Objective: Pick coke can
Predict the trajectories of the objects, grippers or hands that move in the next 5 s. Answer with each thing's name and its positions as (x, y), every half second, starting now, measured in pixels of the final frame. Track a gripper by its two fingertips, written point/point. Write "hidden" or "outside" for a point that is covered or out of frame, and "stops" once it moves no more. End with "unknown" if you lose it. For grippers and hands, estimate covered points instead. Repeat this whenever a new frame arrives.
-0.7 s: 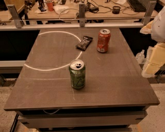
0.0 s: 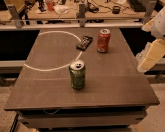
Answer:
robot gripper: (139, 69)/(143, 28) (135, 61)/(147, 28) (130, 54)/(151, 28) (123, 53)/(145, 30) (116, 51)/(138, 32) (110, 50)/(132, 33) (107, 49)/(128, 33) (103, 46)/(124, 32) (98, 44)/(119, 29) (94, 43)/(112, 29) (90, 46)/(107, 31)

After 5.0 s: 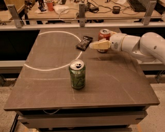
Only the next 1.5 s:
robot gripper: (90, 46)/(107, 31) (93, 45)/(106, 34) (95, 44)/(105, 36) (96, 44)/(105, 38)

